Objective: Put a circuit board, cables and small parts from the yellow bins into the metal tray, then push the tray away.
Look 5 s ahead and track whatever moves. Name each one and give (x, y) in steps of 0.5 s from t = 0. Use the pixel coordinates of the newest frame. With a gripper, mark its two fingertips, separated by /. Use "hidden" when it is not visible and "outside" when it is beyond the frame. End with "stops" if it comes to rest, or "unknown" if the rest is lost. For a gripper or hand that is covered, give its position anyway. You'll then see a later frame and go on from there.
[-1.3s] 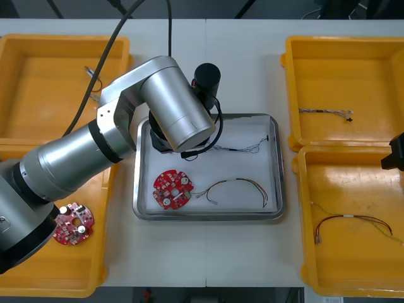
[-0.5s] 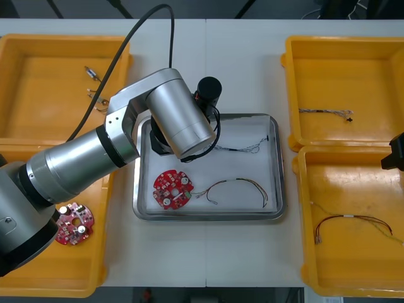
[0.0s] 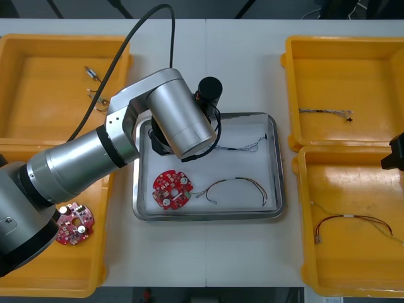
right gripper: outside outside outside outside outside (263, 176)/(266, 160) (244, 189)/(246, 175) (222, 206)/(222, 194) (213, 219)/(213, 208) (213, 222)/(213, 215) (213, 217)/(213, 211)

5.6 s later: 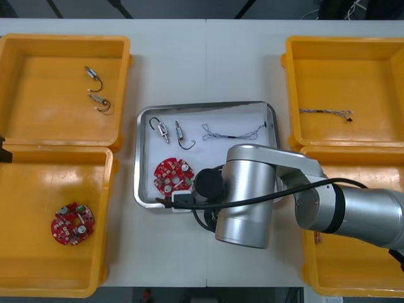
metal tray: (208, 154) (208, 129) (209, 106) (211, 88) (214, 69) (213, 62) stops
round red circuit board: (174, 177) (174, 148) (174, 122) (178, 106) (182, 90) (182, 81) stops
small silver part with black wire: (161, 129) (164, 105) (168, 83) (169, 67) (170, 52) (172, 43) stops
small silver part with black wire: (182, 136) (184, 112) (186, 90) (188, 73) (189, 57) (190, 48) stops
grey twisted cable: (234, 134) hidden hidden hidden (236, 57) (237, 51) stops
red, black and yellow cable: (232, 172) (232, 147) (231, 124) (233, 107) (234, 89) hidden hidden hidden hidden (232, 81) (232, 81)
right gripper: (213, 206)/(213, 201) (213, 178)/(213, 173) (214, 152)/(214, 147) (218, 131)/(218, 127) (222, 110)/(222, 106) (222, 103)/(222, 98) (221, 103)/(221, 96) (226, 109)/(226, 97) (250, 107)/(252, 94) (272, 104)/(277, 89) outside

